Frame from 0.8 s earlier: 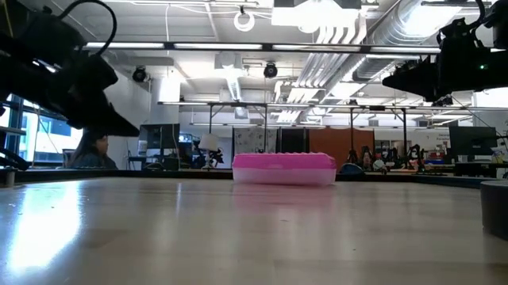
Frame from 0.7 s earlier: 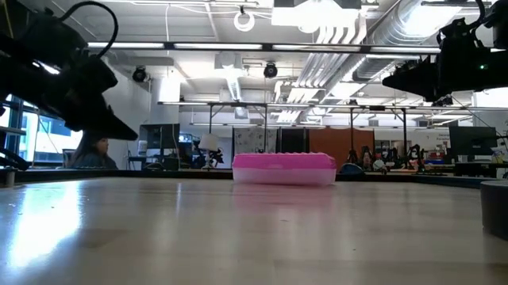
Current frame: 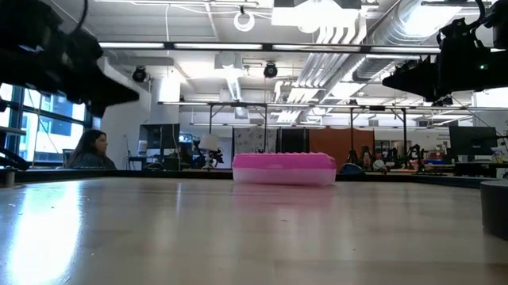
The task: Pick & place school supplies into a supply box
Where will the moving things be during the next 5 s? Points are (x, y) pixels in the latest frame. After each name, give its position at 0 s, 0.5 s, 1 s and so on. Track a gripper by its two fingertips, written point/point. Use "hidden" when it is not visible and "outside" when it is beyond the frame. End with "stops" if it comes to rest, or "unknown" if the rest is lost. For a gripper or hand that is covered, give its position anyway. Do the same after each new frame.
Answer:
robot's left gripper: (139, 100)/(138, 97) (136, 73)/(133, 69) (129, 71)/(126, 66) stops

